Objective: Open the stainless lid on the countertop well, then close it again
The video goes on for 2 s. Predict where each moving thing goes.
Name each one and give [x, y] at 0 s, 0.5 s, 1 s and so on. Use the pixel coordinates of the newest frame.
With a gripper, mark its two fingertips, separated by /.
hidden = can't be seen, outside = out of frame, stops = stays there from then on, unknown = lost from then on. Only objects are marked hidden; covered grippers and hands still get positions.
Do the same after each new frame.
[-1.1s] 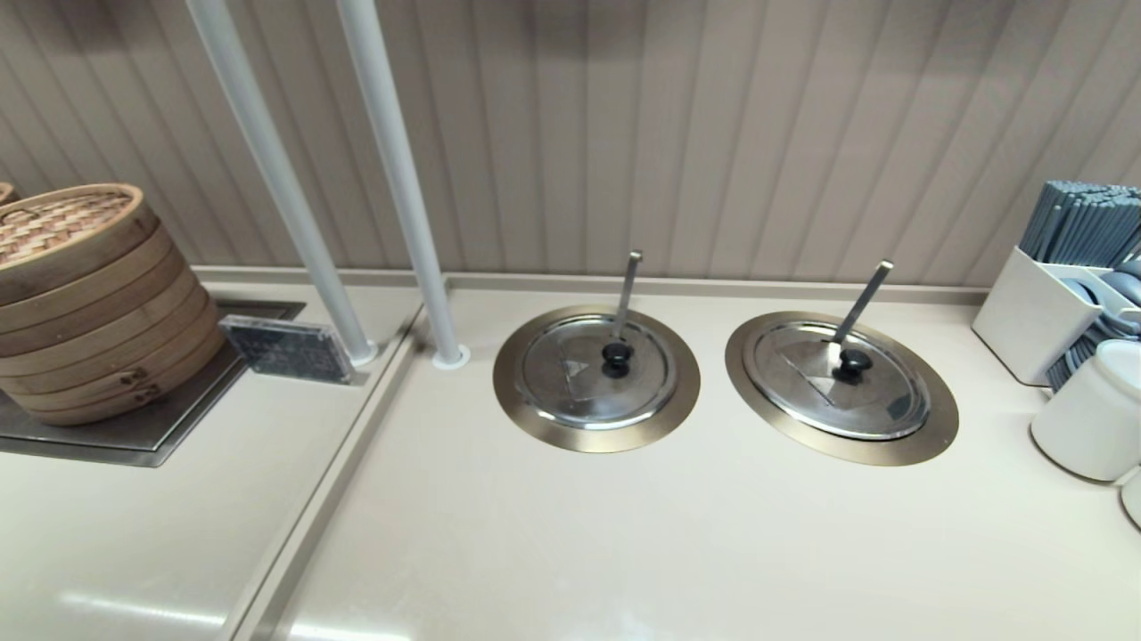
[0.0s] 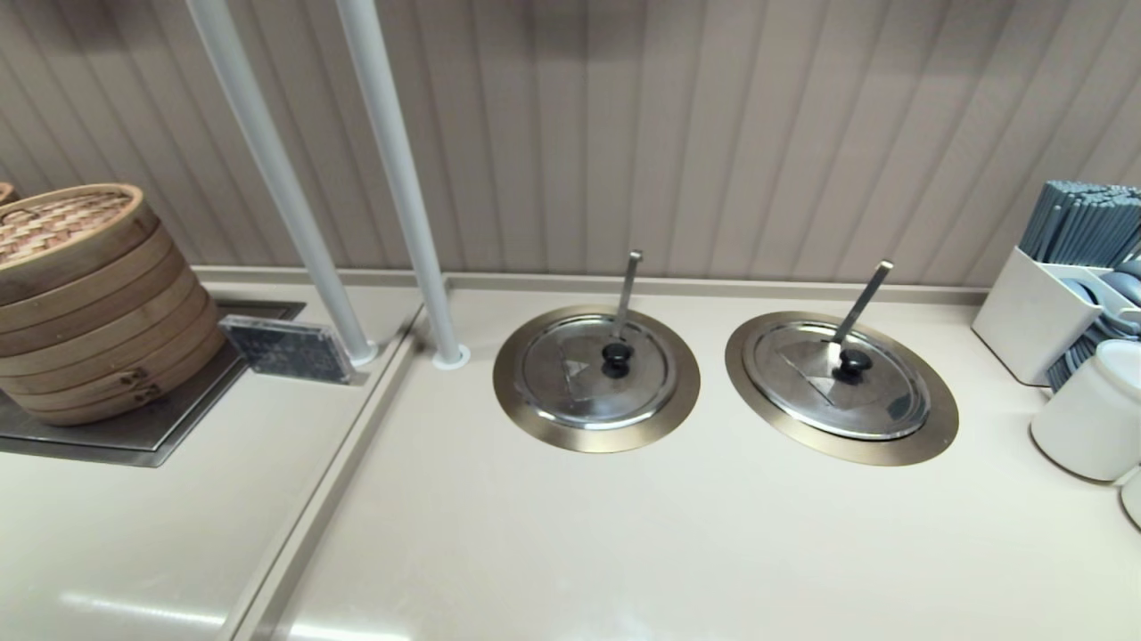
robot gripper: outside outside [902, 370]/[903, 365] [884, 355]/[886, 350] [894, 347]/[896, 342]

